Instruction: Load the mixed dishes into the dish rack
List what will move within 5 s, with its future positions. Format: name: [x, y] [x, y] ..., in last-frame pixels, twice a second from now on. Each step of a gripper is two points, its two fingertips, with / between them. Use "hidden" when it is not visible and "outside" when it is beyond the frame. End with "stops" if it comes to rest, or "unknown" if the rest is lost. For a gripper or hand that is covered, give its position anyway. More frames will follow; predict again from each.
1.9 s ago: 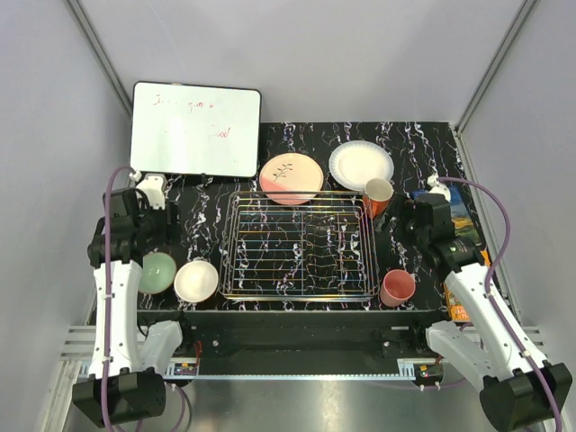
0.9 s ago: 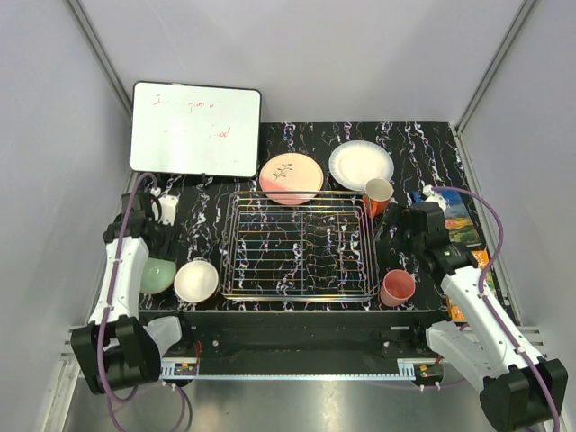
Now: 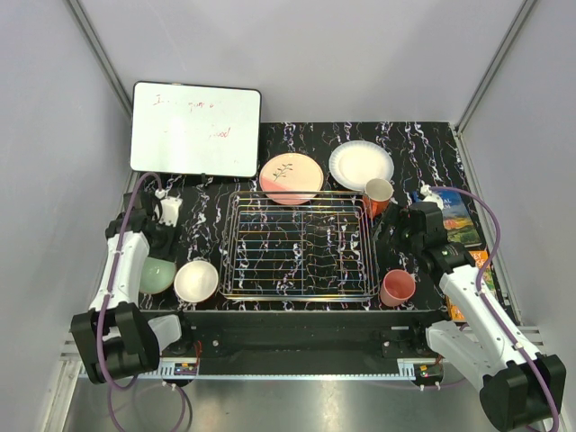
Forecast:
green bowl: [155, 273] [153, 270] [152, 264] [151, 245] [221, 207] [304, 203] [344, 215] [349, 222] [352, 226] stops
robot's left gripper: [157, 254]/[175, 258] [165, 261]/[179, 264] [169, 261]/[174, 262] [168, 246]/[171, 246] [225, 182]/[225, 182] [315, 214]/[315, 214] [359, 199]/[359, 199] [358, 211]/[358, 211] [355, 219]/[361, 216] [341, 211]/[358, 210] [219, 195]/[240, 215]
robot's right gripper: [373, 230]/[401, 241] [372, 231]/[399, 242] [372, 231]/[399, 242] [372, 231]/[398, 241] [377, 227]/[404, 238] [405, 217]/[432, 233] [403, 220]/[431, 237] [403, 221]/[430, 237] [399, 222]/[427, 239] stops

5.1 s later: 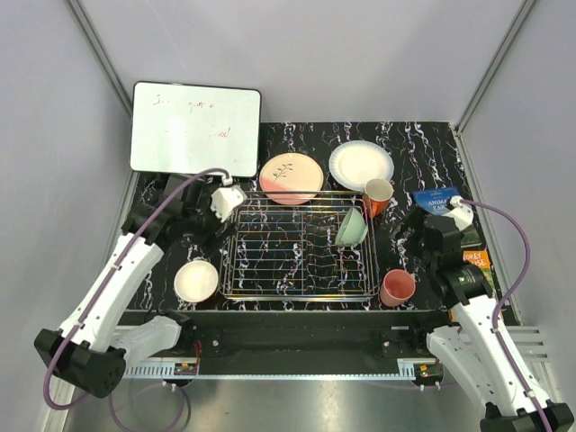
orange bowl with white inside: [196, 281] [196, 281] [196, 281] [196, 281] [195, 280] [194, 277] [189, 268] [186, 261] [202, 200] [297, 210] [357, 231]
robot's left gripper: [206, 221]/[224, 244] [193, 254]/[201, 271] [197, 269]/[202, 286] [201, 286]/[206, 308] [201, 296]/[205, 305] [200, 292]/[202, 297] [194, 275]/[202, 285] [198, 277]/[198, 277] [211, 209]/[211, 209] [301, 222]/[301, 222] [357, 236]/[357, 236]
robot's right gripper: [395, 225]/[422, 241] [391, 225]/[419, 240] [382, 220]/[411, 233] [384, 220]/[412, 233] [386, 219]/[414, 233] [386, 220]/[415, 234] [386, 221]/[415, 234] [387, 221]/[416, 235] [386, 220]/[415, 233] [390, 225]/[418, 240] [387, 232]/[416, 246]

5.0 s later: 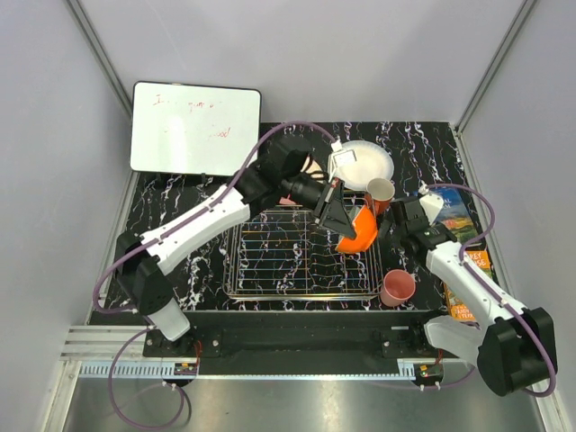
green bowl: [355, 227] [353, 227] [339, 225] [331, 223] [329, 222] [328, 223] [328, 224] stops
orange bowl with white inside: [357, 230] [351, 236] [335, 245] [333, 255] [336, 262] stops
wire dish rack: [303, 245] [302, 245] [286, 245] stops
robot's left gripper: [356, 235]/[356, 235] [348, 232]/[348, 232] [331, 240]/[331, 240] [337, 251]/[337, 251] [339, 257]/[339, 257] [316, 257]/[331, 246] [315, 198]/[327, 194] [204, 159]/[225, 157] [192, 202]/[217, 203] [201, 222]/[225, 224] [213, 225]/[236, 232]
robot's right gripper: [387, 232]/[416, 246] [379, 231]/[409, 243] [359, 229]/[389, 238] [356, 228]/[386, 238] [354, 228]/[384, 237] [354, 226]/[384, 236] [364, 206]/[395, 218] [419, 150]/[442, 173] [397, 153]/[414, 172] [386, 173]/[401, 190] [379, 169]/[390, 183]

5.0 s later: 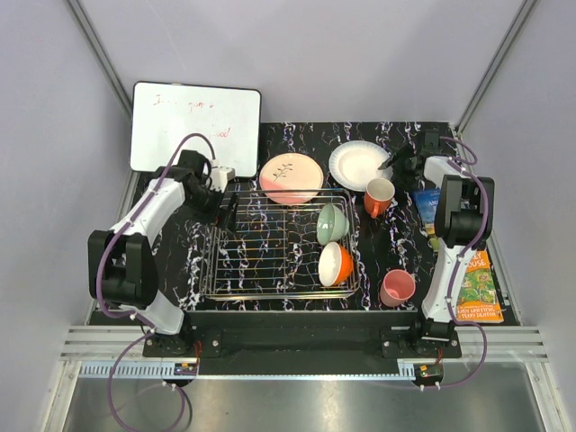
green bowl: [332, 225] [344, 228] stops
orange bowl with white inside: [335, 265] [347, 268] stops
white plate: [361, 166] [360, 163] [363, 157] [380, 156] [360, 149] [340, 155] [332, 183] [328, 192] [317, 196] stops
wire dish rack: [281, 245] [293, 247] stops
robot's left gripper: [212, 225]/[235, 232] [223, 226]/[245, 236] [222, 226]/[244, 237] [221, 229]/[243, 241] [221, 235]/[242, 248] stops
robot's right gripper: [380, 169]/[391, 184] [380, 172]/[386, 180] [382, 164]/[382, 164] [402, 159]/[402, 159] [387, 139]/[387, 139] [368, 144]/[368, 144] [347, 167]/[347, 167] [338, 177]/[338, 177] [322, 180]/[322, 180] [321, 185]/[321, 185] [321, 190]/[321, 190]

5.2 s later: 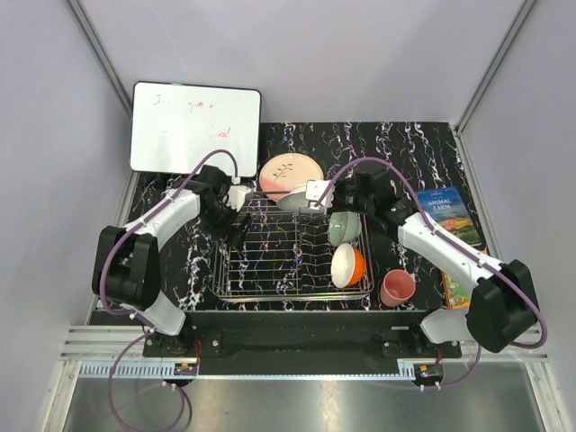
robot's left gripper: [220, 237]/[242, 250] [220, 237]/[241, 249] [220, 237]/[241, 250] [225, 248]/[243, 269] [222, 252]/[239, 274] [218, 246]/[234, 269] [232, 180]/[253, 202] [239, 165]/[260, 164] [245, 186]/[268, 184] [252, 185]/[275, 181] [257, 189]/[280, 184]
robot's right gripper: [321, 190]/[321, 190] [324, 222]/[332, 191] [332, 203]/[350, 173] [340, 135]/[373, 126] [327, 142]/[355, 142] [317, 154]/[344, 156] [312, 164]/[337, 168] [313, 173]/[338, 177] [316, 170]/[340, 175] [317, 162]/[339, 169] [320, 156]/[339, 165]

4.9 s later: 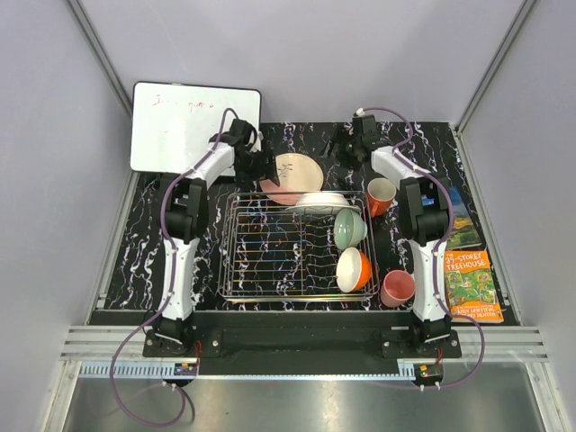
pink and cream plate with twig pattern: [291, 178] [292, 178] [295, 180] [298, 184] [299, 185] [300, 185] [304, 181] [305, 180] [304, 179] [301, 176] [300, 171]
robot's left gripper: [256, 189]/[279, 184] [260, 186]/[283, 181] [263, 183]/[271, 181] [269, 182]/[269, 182] [269, 181]/[269, 181] [272, 180]/[272, 180] [275, 172]/[275, 172] [277, 170]/[277, 170] [279, 164]/[279, 164] [274, 168]/[274, 168] [268, 163]/[291, 166]
robot's right gripper: [320, 156]/[340, 165] [319, 157]/[337, 166] [319, 156]/[336, 165] [321, 161]/[337, 172] [318, 161]/[333, 172] [323, 162]/[338, 171] [327, 161]/[342, 169] [319, 165]/[330, 173] [312, 167]/[320, 174] [316, 171]/[317, 172] [316, 165]/[317, 166]

